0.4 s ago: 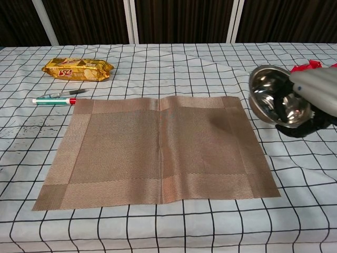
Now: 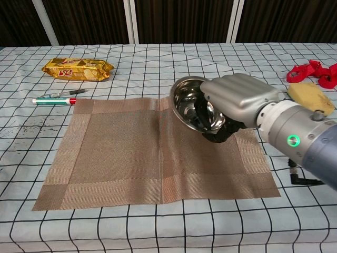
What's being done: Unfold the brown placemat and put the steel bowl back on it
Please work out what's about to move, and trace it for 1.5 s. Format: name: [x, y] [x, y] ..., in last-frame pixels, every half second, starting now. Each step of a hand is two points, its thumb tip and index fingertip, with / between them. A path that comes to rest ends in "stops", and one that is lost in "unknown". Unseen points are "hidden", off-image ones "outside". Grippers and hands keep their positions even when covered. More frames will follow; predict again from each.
steel bowl: [198, 105] [188, 128] stops
robot hand: [204, 135]/[207, 126] [199, 164]/[180, 130] [261, 146]/[234, 93] outside

